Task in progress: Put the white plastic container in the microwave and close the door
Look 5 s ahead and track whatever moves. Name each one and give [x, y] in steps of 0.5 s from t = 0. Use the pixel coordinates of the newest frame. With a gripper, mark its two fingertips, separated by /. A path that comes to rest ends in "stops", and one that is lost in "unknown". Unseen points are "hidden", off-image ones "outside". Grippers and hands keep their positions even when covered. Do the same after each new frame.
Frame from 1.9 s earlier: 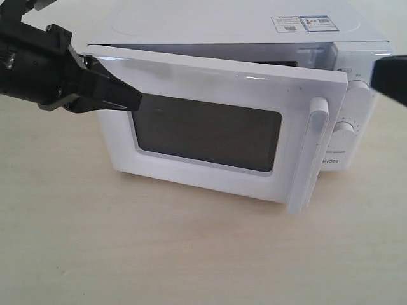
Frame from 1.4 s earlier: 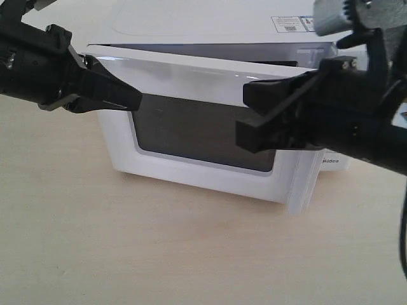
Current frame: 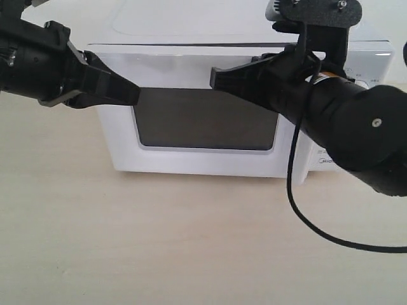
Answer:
robot's left gripper: [140, 97]/[142, 97] [140, 97]/[142, 97] [140, 96]/[142, 97] [140, 96]/[142, 96] [140, 96]/[142, 96] [140, 96]/[142, 96] [140, 96]/[142, 96] [119, 72]/[121, 73] outside stops
robot's right gripper: [256, 64]/[256, 64] [256, 54]/[256, 54] [261, 61]/[261, 61] [276, 41]/[276, 41] [369, 38]/[369, 38] outside stops

